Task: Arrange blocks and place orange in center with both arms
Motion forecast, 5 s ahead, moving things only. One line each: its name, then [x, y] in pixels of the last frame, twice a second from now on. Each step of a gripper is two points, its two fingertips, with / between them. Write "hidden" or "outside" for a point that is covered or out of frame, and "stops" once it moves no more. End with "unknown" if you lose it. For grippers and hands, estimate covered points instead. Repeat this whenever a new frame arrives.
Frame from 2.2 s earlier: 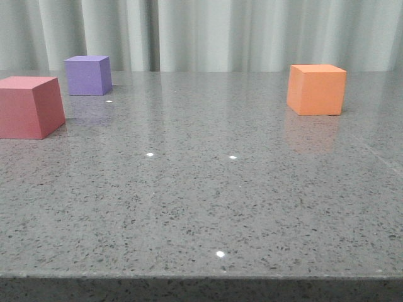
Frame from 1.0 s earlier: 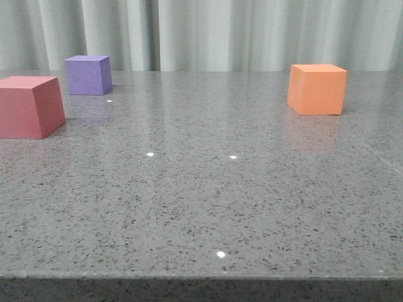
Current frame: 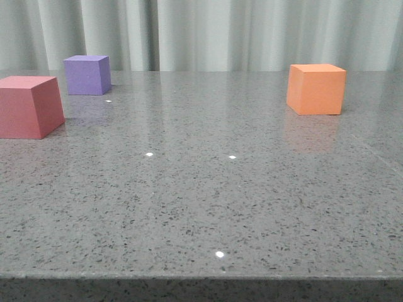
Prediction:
orange block: [317, 89] [317, 89] [317, 89] [309, 81] [262, 49] [198, 59] [183, 85] [180, 87] stops
right gripper: outside [323, 22]/[389, 31] [297, 63]/[352, 65] [290, 76]/[338, 74] [242, 41]/[290, 42] [175, 50]/[220, 55] [161, 78]/[203, 83] [154, 77]/[208, 84] outside outside outside

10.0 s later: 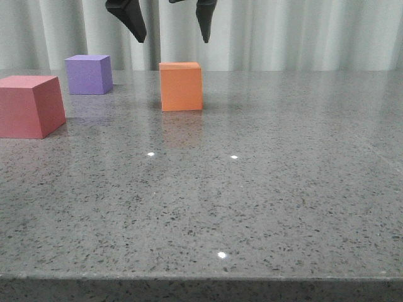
orange block: [180, 87] [180, 87] [180, 87] [175, 78] [171, 70] [134, 62] [76, 54] [47, 58] [60, 81] [62, 86] [62, 87]
left gripper: [142, 42]/[207, 43] [146, 44]/[210, 41] [142, 62]/[205, 60] [145, 63]/[199, 65] [148, 65]/[193, 70] [112, 60]/[156, 68] [52, 50]/[99, 60] [20, 53]/[69, 64] [32, 76]/[81, 87] [31, 81]/[86, 89] [27, 81]/[89, 87]

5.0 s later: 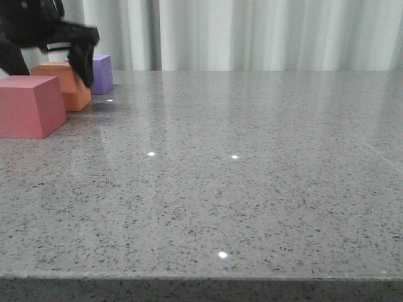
left gripper: [27, 81]/[89, 87] [0, 1]/[65, 5] outside outside outside outside outside outside outside outside outside

